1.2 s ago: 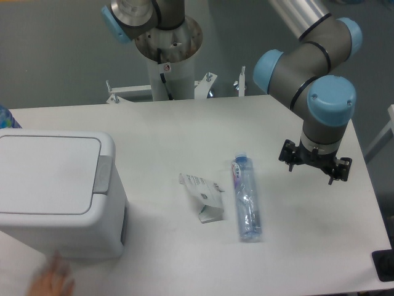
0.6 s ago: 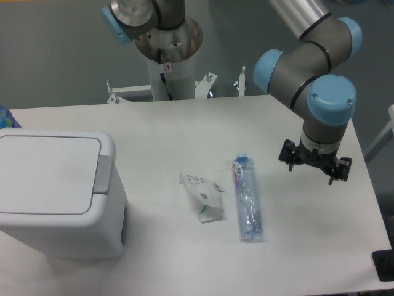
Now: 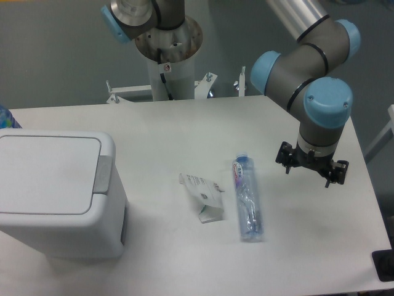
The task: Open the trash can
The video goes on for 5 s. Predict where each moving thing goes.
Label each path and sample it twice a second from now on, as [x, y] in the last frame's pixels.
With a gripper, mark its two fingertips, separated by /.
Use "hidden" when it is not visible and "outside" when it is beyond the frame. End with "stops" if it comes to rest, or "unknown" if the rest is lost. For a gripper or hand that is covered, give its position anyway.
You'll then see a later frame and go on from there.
gripper: [326, 183]/[290, 170] [324, 184]/[286, 175] [317, 188]/[279, 181] [299, 197]/[257, 193] [267, 211]/[223, 207] [239, 202]/[192, 196] [191, 187]/[142, 176] [183, 185]/[136, 175] [158, 185]/[112, 174] [155, 188]/[110, 177] [155, 187]/[109, 177]

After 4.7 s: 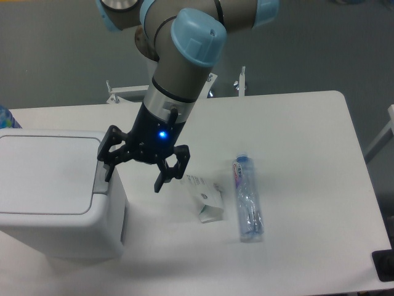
white trash can lid: [47, 175] [47, 175] [47, 175] [47, 175] [12, 145] [1, 157] stops
gripper: [155, 187]/[110, 177] [154, 187]/[109, 177] [153, 187]/[108, 178] [153, 187]/[108, 178] [153, 188]/[109, 179] [153, 189]/[108, 179] [194, 195]/[146, 186] [283, 187]/[239, 185] [315, 185]/[274, 181] [315, 182]/[276, 174] [313, 181]/[277, 169]

